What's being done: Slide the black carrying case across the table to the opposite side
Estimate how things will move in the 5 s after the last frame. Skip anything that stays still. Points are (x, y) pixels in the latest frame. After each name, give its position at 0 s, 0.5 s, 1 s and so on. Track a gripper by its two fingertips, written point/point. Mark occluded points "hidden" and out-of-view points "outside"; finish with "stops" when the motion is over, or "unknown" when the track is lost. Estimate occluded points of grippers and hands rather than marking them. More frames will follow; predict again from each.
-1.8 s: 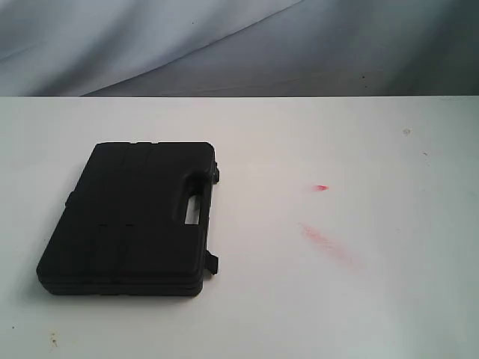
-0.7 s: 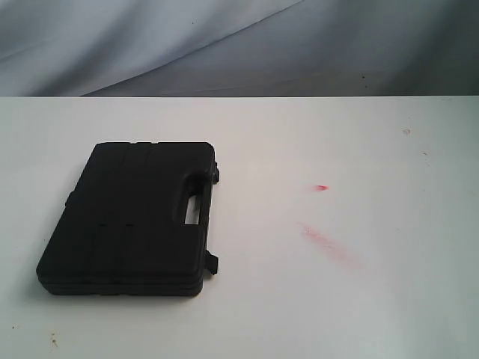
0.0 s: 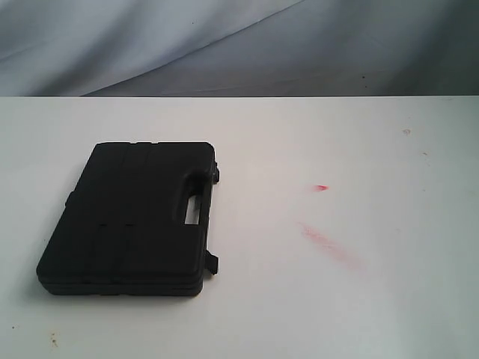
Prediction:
robot's left gripper: outside outside (118, 215)/(118, 215) (186, 175)/(186, 175) (211, 184)/(211, 184) (206, 184)/(206, 184) (207, 188)/(210, 188) (197, 187)/(221, 188) (196, 203)/(219, 205) (204, 206)/(221, 207) (213, 207)/(223, 208)

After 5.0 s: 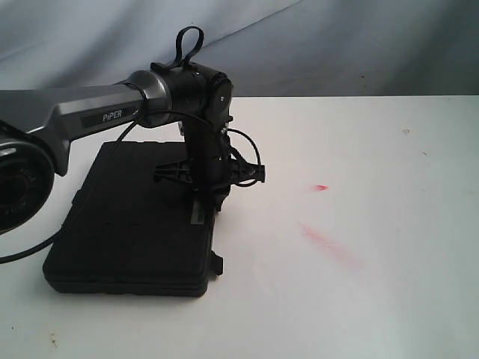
black carrying case: (139, 217) (150, 219) (201, 211) (217, 208) stops
robot's left gripper: (213, 207)/(223, 208) (223, 209)/(233, 208) (266, 204)/(275, 203) (282, 201)/(291, 199) (282, 202)/(294, 201) (280, 201)/(301, 199) (278, 188)/(300, 186) (278, 167)/(300, 166) (290, 140)/(291, 140) (212, 172)/(212, 172) (99, 170)/(99, 170)

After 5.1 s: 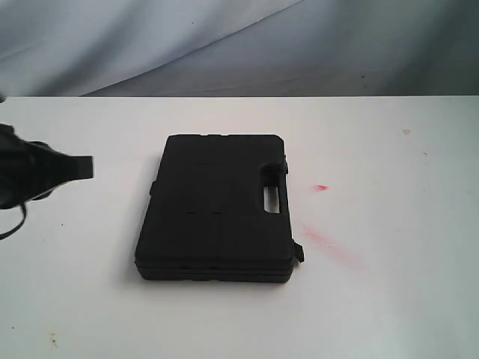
robot's left gripper: (74, 169)/(74, 169) outside outside outside outside outside outside stops

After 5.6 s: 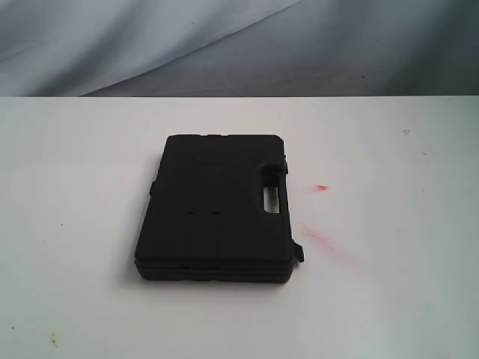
robot's right gripper: outside outside (374, 51)/(374, 51) (322, 104)/(322, 104) (305, 139)/(305, 139) (290, 158)/(290, 158) (283, 171)/(283, 171) (272, 171)/(296, 170) (270, 192)/(293, 191) (272, 199)/(285, 199) (273, 198)/(283, 198)

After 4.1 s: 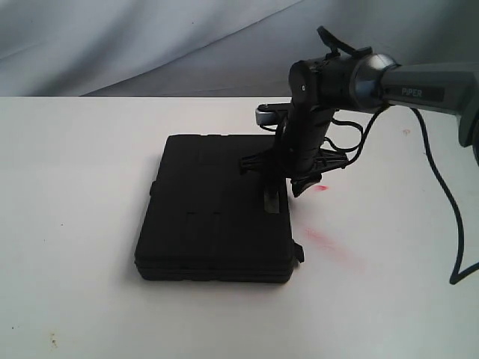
black carrying case: (219, 207) (220, 208) (221, 209) (238, 209) (261, 209) (289, 206) (316, 202) (338, 199) (353, 198) (357, 197) (357, 197)
robot's right gripper: (270, 195)/(293, 194) (272, 198)/(283, 198) (273, 198)/(283, 197) (290, 197)/(299, 197) (306, 194)/(316, 194) (335, 195)/(345, 196) (363, 192)/(373, 192) (385, 190)/(394, 191) (401, 193)/(410, 194) (402, 193)/(412, 193) (400, 193)/(419, 194)

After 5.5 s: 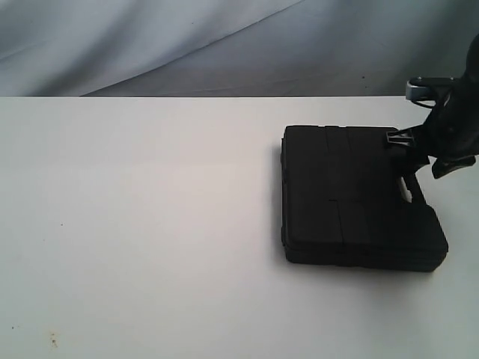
robot's right gripper: (405, 173)/(434, 174) (432, 147)/(448, 147) outside outside outside outside outside outside stops

